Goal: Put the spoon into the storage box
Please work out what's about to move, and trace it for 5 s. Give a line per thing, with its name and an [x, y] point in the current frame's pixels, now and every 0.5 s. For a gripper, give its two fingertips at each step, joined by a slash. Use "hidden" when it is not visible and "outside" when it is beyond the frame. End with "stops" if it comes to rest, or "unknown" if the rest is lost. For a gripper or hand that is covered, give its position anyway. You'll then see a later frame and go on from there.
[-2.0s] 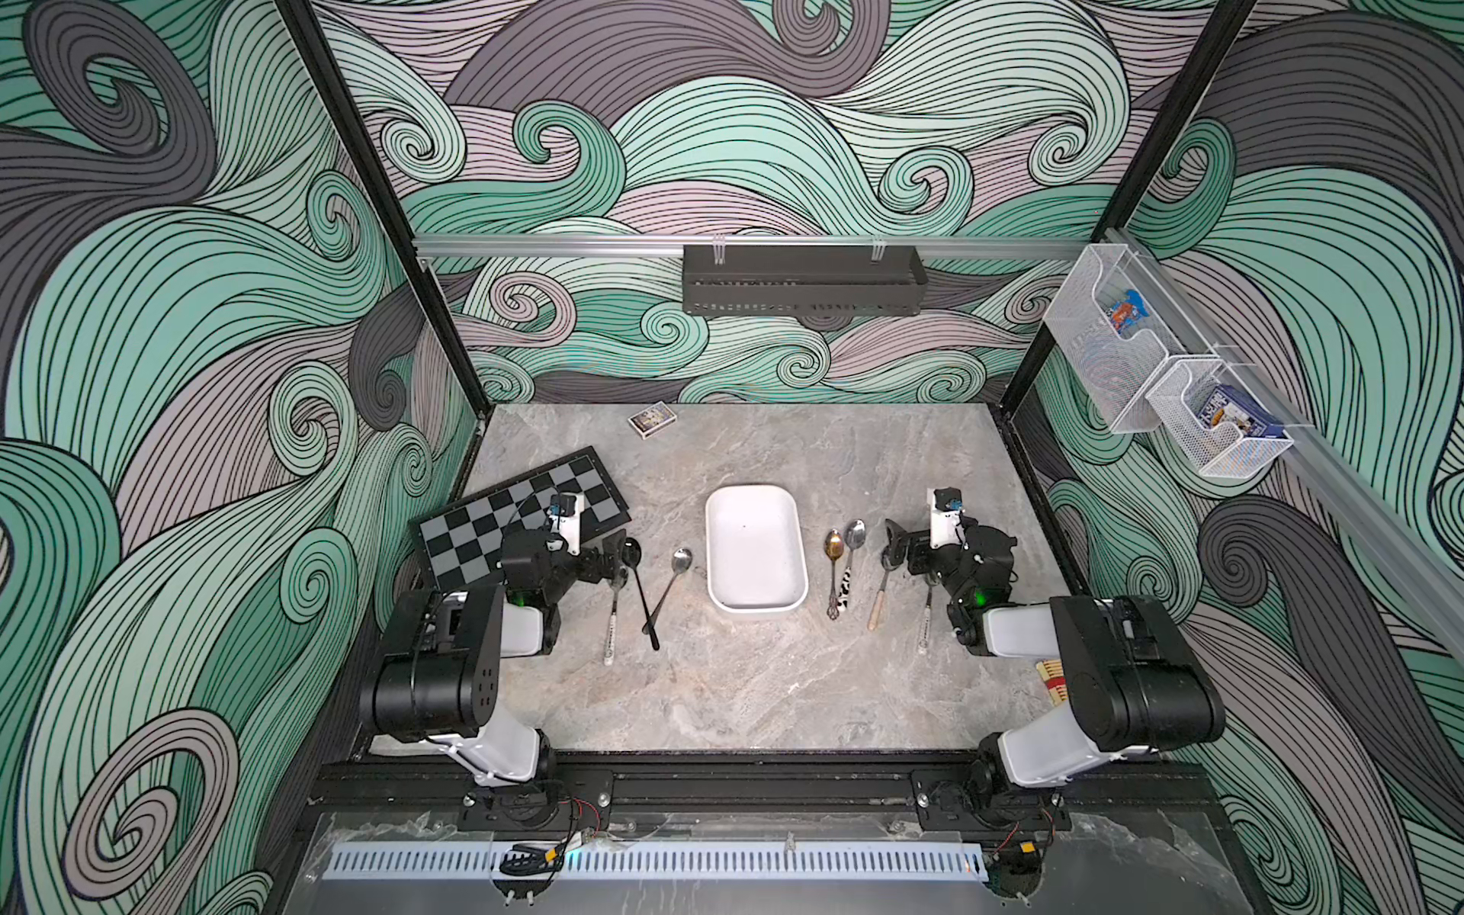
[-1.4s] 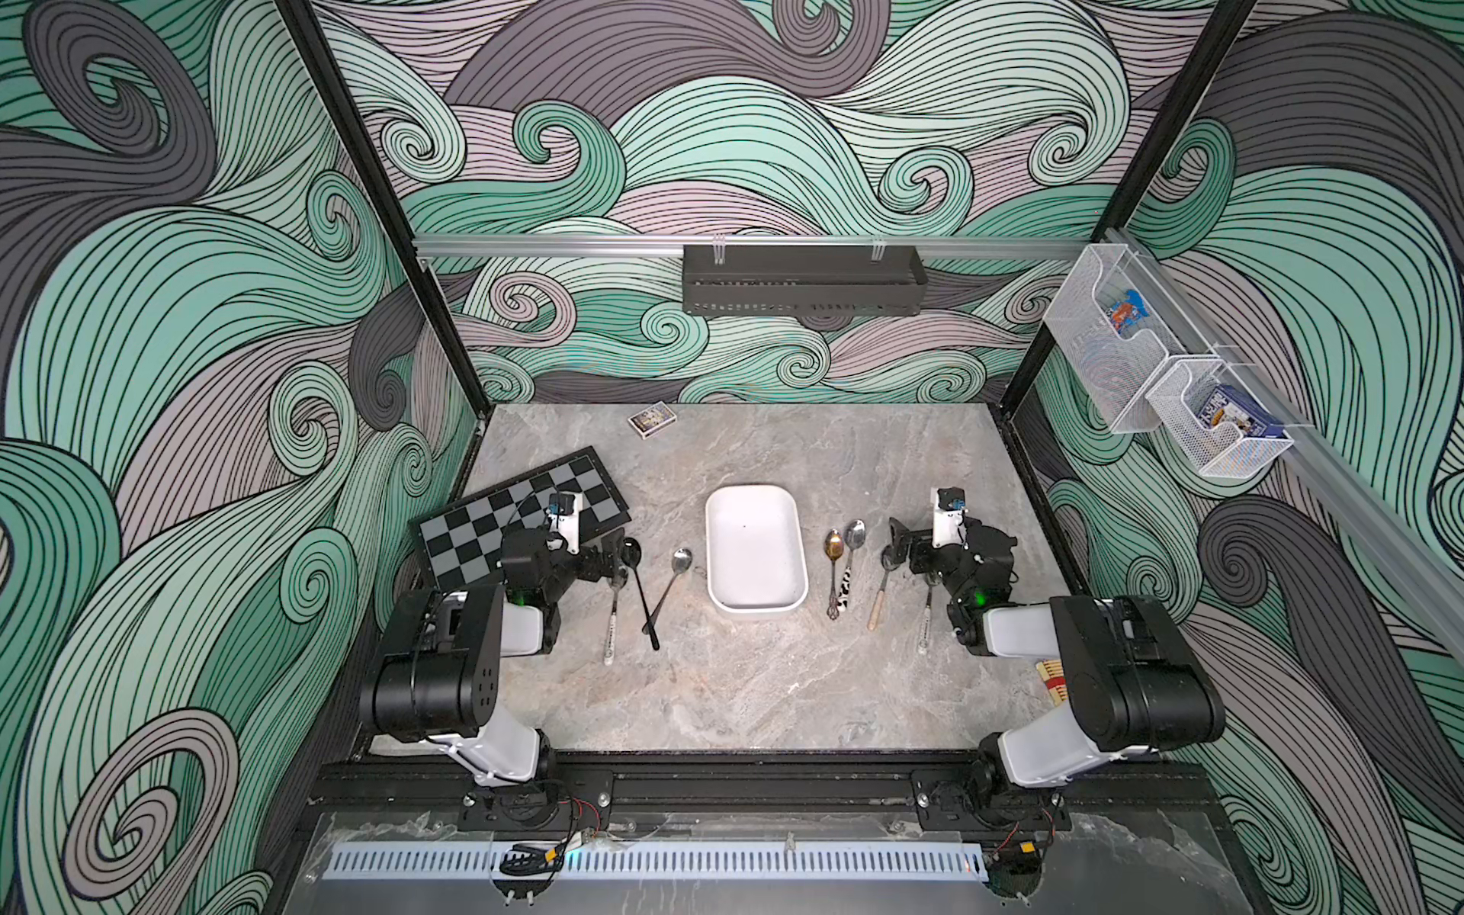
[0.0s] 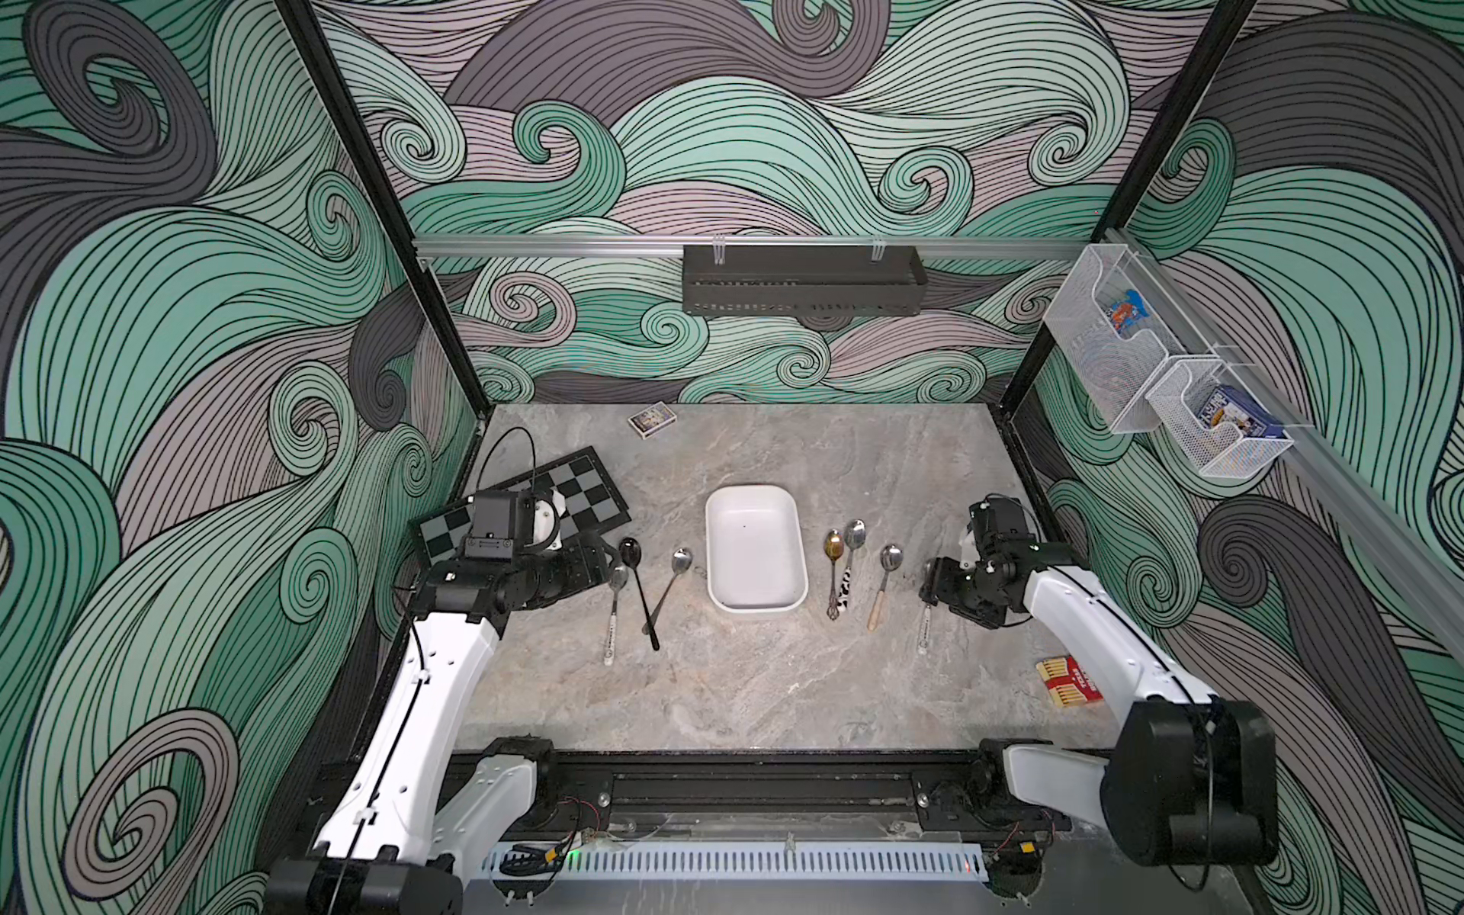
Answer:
silver spoon: [929, 604] [929, 604] [928, 601] [927, 593] [926, 586] [843, 561] [760, 536] [734, 544] stops
left gripper: [583, 540]/[613, 567] [582, 545]/[612, 569] [581, 547]/[611, 570] [581, 547]/[611, 570] [581, 547]/[611, 570] [582, 547]/[612, 570] [583, 547]/[613, 570] [583, 547]/[613, 570] [590, 547]/[620, 572] [586, 558]/[622, 576] [590, 608]/[629, 599]
right gripper: [924, 588]/[956, 597] [918, 599]/[948, 606] [914, 605]/[941, 611] [917, 601]/[937, 605] [920, 597]/[933, 599] [838, 573]/[852, 574] [757, 549]/[771, 549] [730, 556]/[743, 556] [723, 563]/[746, 563] [739, 526]/[764, 526] [807, 544]/[835, 549]

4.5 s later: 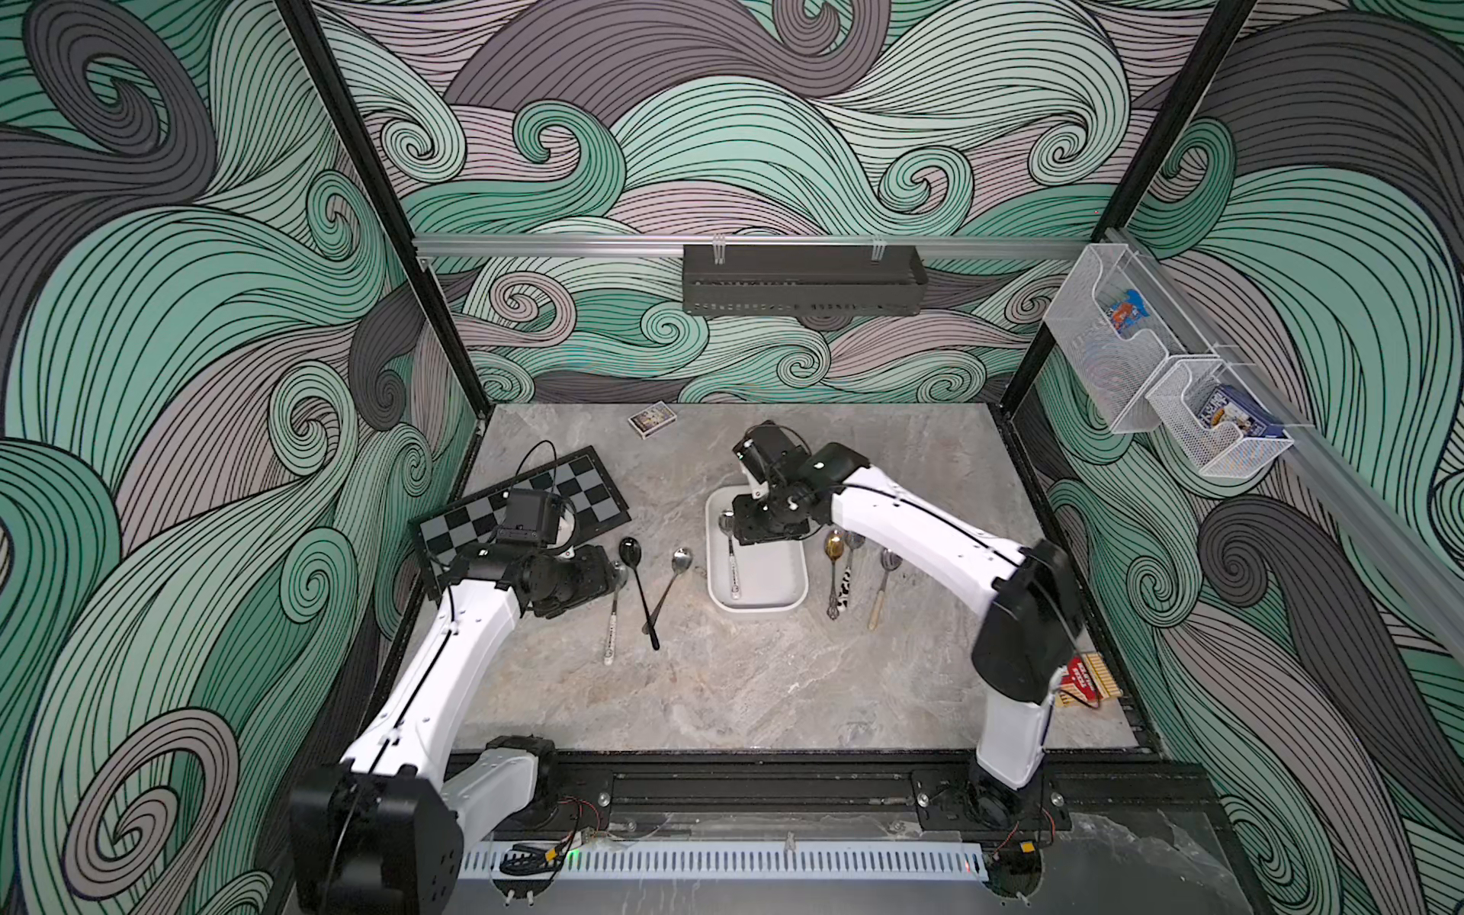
silver spoon: [613, 608] [613, 608] [613, 608] [608, 611] [638, 586] [691, 562] [753, 556] stops
left gripper: [586, 558]/[622, 576] [590, 608]/[629, 599] [595, 611]/[625, 606] [602, 611]/[615, 608] [631, 585]/[644, 583] [685, 562]/[698, 560] [746, 556]/[760, 556] [746, 558]/[760, 558] [726, 550]/[756, 551] [666, 535]/[700, 541] [583, 596]/[617, 603]
right gripper: [739, 526]/[764, 526] [808, 544]/[835, 549] [817, 554]/[844, 558] [835, 560]/[862, 565] [849, 576]/[876, 581] [856, 576]/[883, 581] [865, 576]/[892, 581] stops

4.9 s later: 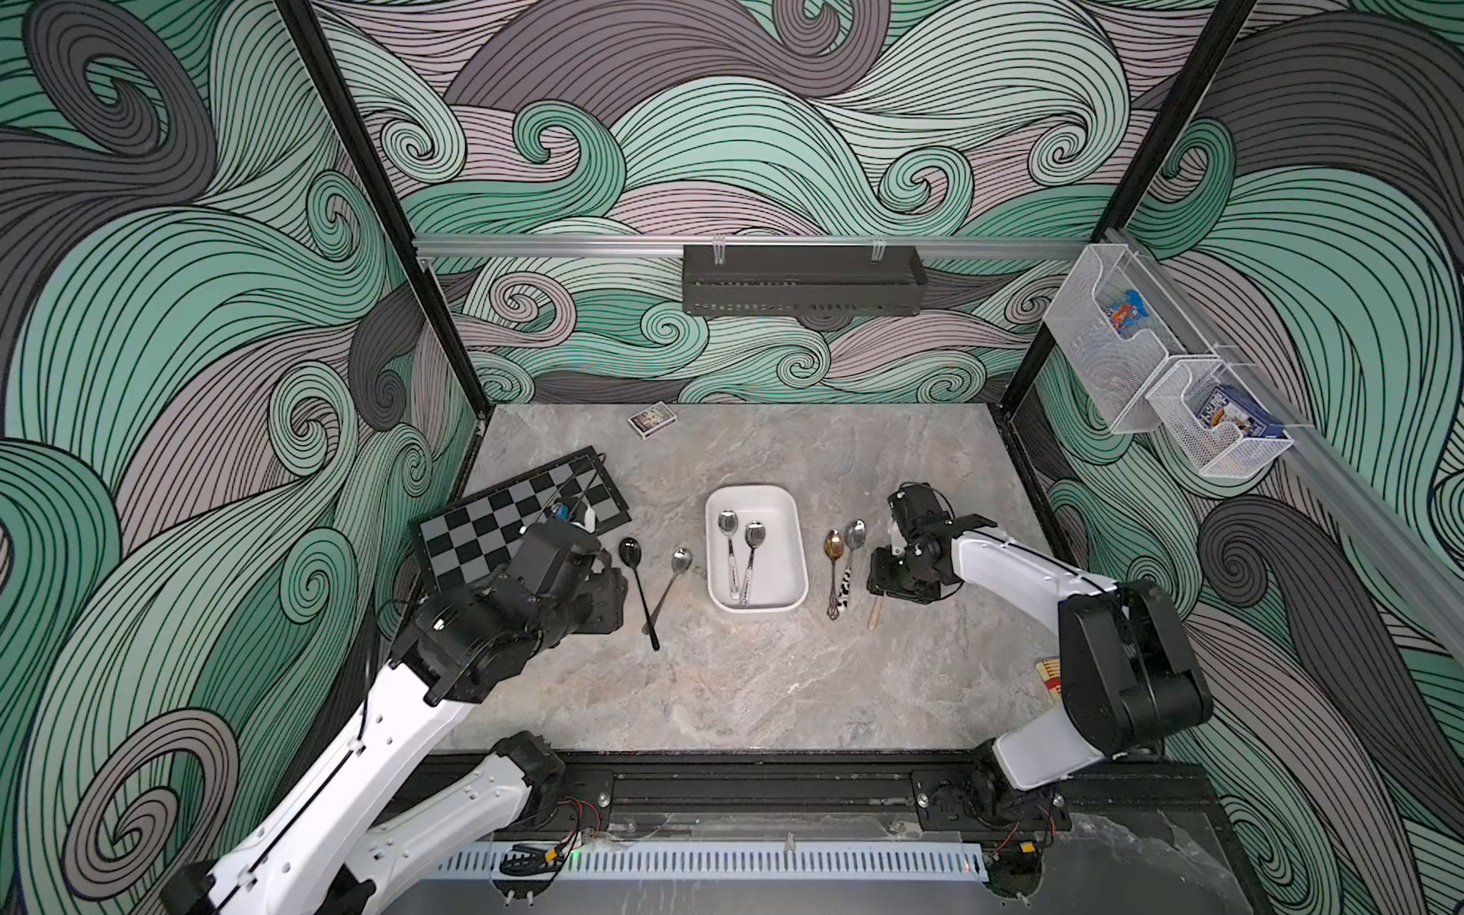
wooden-handled spoon: [883, 583] [880, 583] [881, 586] [841, 527] [780, 537] [771, 549] stops
left gripper: [586, 592]/[620, 599] [575, 605]/[607, 612] [572, 611]/[604, 618] [572, 611]/[606, 618] [572, 609]/[606, 616] [575, 607]/[609, 614] [582, 605]/[614, 611] [619, 593]/[653, 594] [622, 584]/[656, 578] stops
right gripper: [872, 583]/[899, 588] [870, 588]/[891, 591] [874, 592]/[887, 592] [836, 539]/[849, 539] [775, 547]/[789, 545] [764, 556]/[782, 554] [764, 556]/[789, 554] [810, 543]/[838, 543] [872, 578]/[897, 585] [876, 590]/[901, 596] [876, 592]/[901, 599]

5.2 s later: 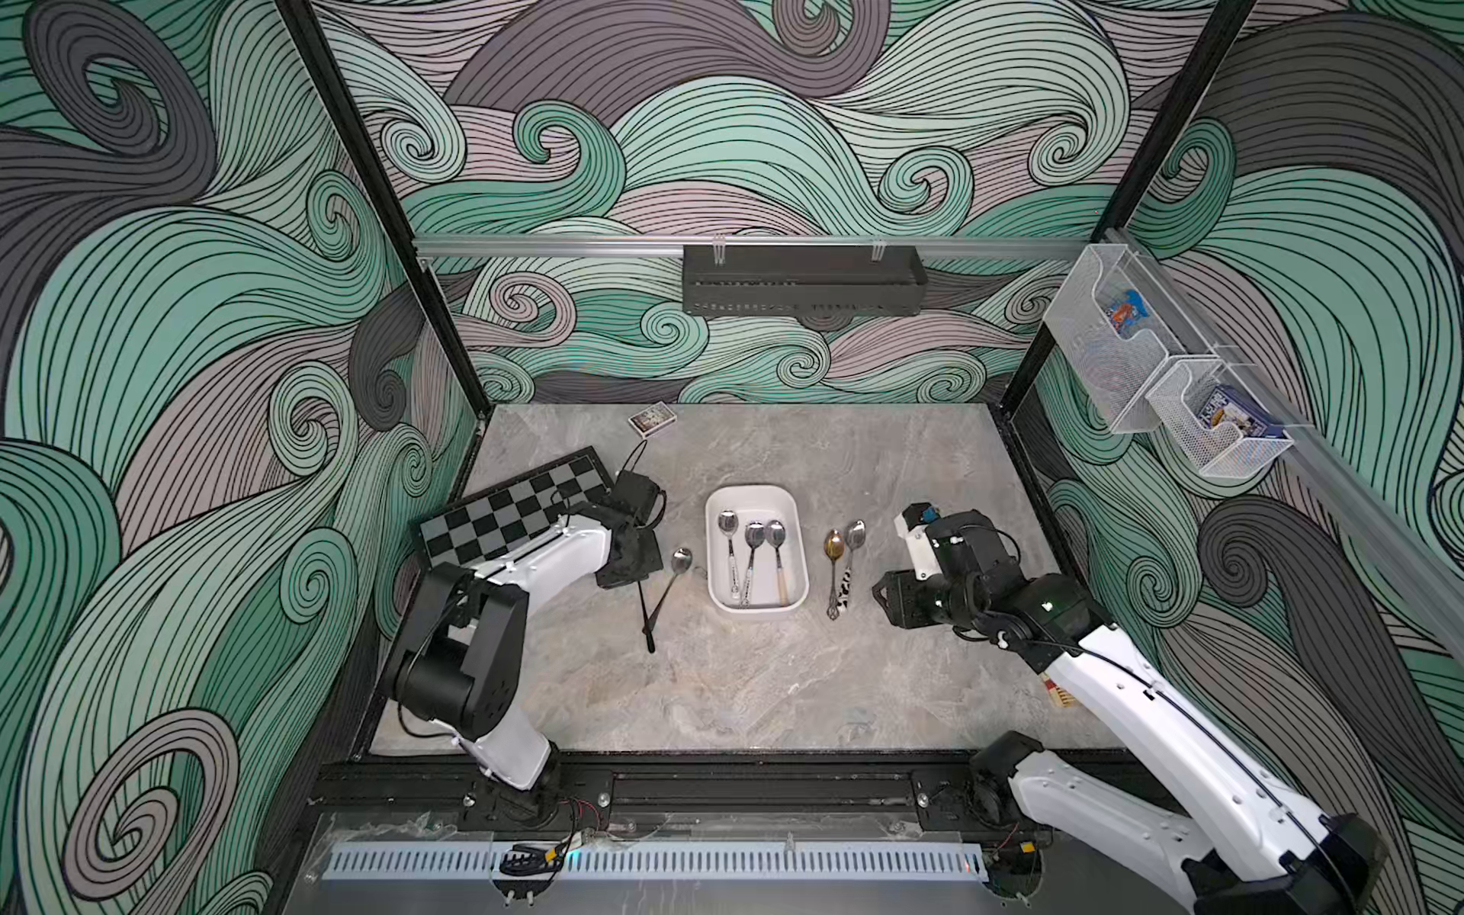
black spoon: [640, 590] [688, 564] [737, 545] stops
spoon with cow-print handle: [849, 565] [849, 565] [849, 565] [849, 565] [849, 565] [849, 565] [849, 565] [850, 566] [825, 547] [785, 526] [760, 554]
left gripper: [631, 576]/[645, 574] [681, 549]/[694, 547] [730, 530]/[744, 530] [730, 536]/[750, 536] [714, 527]/[740, 528] [649, 541]/[678, 545] [584, 596]/[614, 603] [590, 605]/[622, 612] [607, 611]/[637, 618] [617, 618]/[645, 624] [617, 618]/[645, 624]
right gripper: [876, 592]/[901, 599] [876, 597]/[901, 604] [875, 602]/[900, 608] [872, 602]/[897, 608] [865, 595]/[891, 600] [849, 580]/[877, 582] [837, 573]/[862, 575] [842, 574]/[858, 575] [820, 557]/[833, 556] [780, 538]/[794, 536] [754, 560]/[769, 557]

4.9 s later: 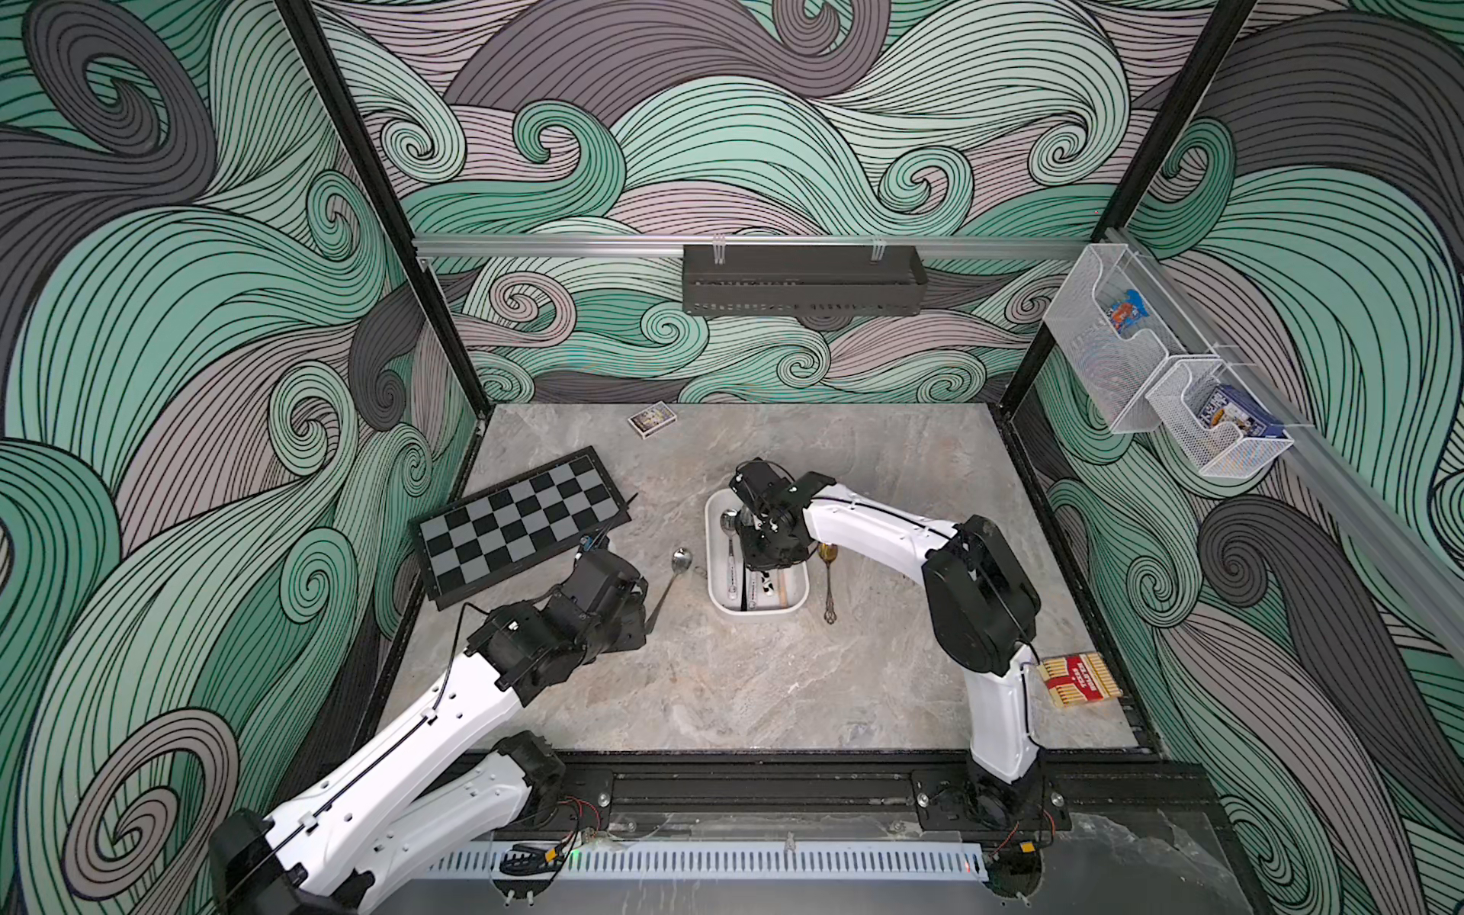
dark steel spoon: [668, 588] [668, 588] [668, 588] [668, 588] [666, 590] [661, 594] [710, 564] [745, 561] [742, 567] stops
left gripper: [615, 618]/[643, 624] [625, 618]/[652, 622] [637, 603]/[666, 604] [649, 591]/[676, 591] [656, 588]/[675, 588] [654, 590]/[668, 590] [704, 557]/[717, 557] [739, 554]/[752, 554] [735, 556]/[751, 557] [712, 535]/[739, 538] [609, 588]/[638, 594]
right gripper: [755, 558]/[769, 556] [753, 565]/[771, 563] [806, 558]/[830, 560] [841, 555]/[869, 560] [844, 562]/[871, 567] [857, 576]/[884, 580] [866, 584]/[893, 589] [871, 588]/[897, 592] [868, 588]/[895, 592] [854, 586]/[881, 591] [826, 575]/[850, 576]

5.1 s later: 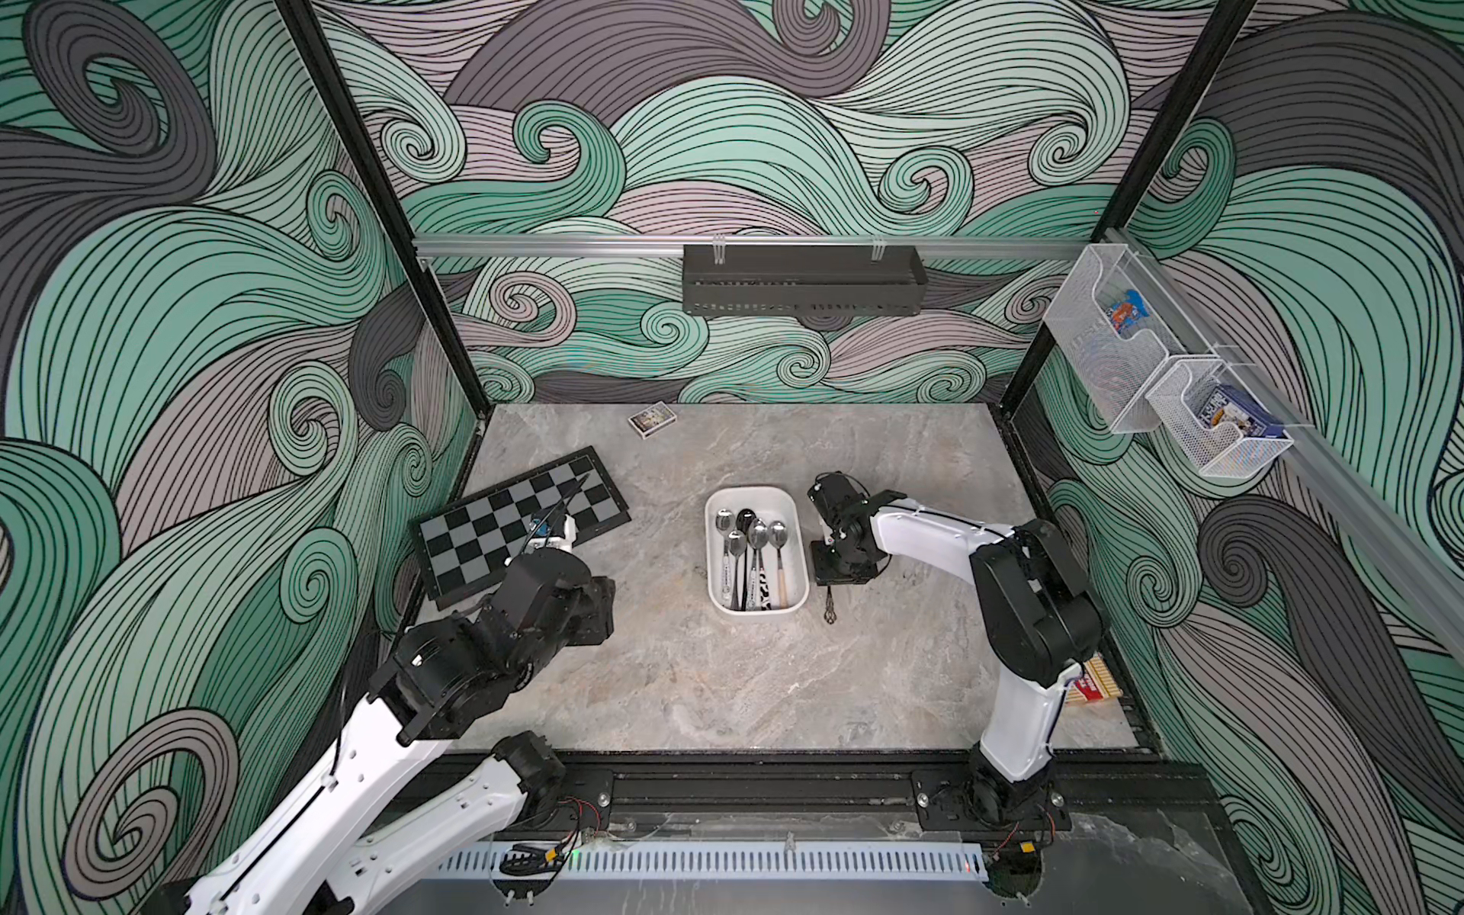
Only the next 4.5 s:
gold spoon: [828, 572] [830, 574] [818, 543] [785, 538] [772, 551] stops
left gripper: [581, 602]/[611, 608] [588, 611]/[618, 618] [595, 606]/[625, 613] [593, 608]/[623, 614] [596, 603]/[628, 612] [602, 595]/[638, 606] [563, 574]/[645, 574] [533, 551]/[608, 549] [522, 534]/[597, 531] [519, 526]/[597, 524]
right gripper: [819, 572]/[842, 572] [823, 570]/[837, 570] [811, 540]/[825, 539] [778, 534]/[792, 532] [770, 535]/[788, 533] [775, 526]/[801, 526] [883, 581]/[961, 581] [922, 556]/[997, 563] [904, 536]/[979, 538] [898, 520]/[974, 519]

